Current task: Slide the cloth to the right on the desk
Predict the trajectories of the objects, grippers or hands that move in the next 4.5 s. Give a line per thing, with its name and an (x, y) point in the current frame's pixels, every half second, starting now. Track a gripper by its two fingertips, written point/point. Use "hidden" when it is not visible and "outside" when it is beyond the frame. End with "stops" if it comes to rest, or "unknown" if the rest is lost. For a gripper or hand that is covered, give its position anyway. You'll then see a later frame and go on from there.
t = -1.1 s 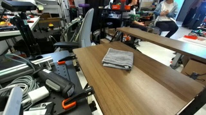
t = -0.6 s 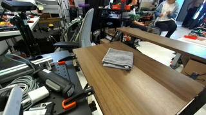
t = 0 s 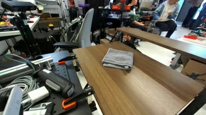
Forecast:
folded gray cloth: (118, 59) (118, 59) (118, 59) (118, 59) (121, 60) (124, 63) (132, 71) (153, 94) (166, 108) (166, 108)
gripper: outside (115, 24)/(110, 21) (109, 47)/(107, 41) (111, 53)/(110, 47) (115, 57)/(114, 51) (120, 64)/(120, 58) (130, 72)/(129, 64) (156, 103)/(152, 87) outside/(167, 98) unknown

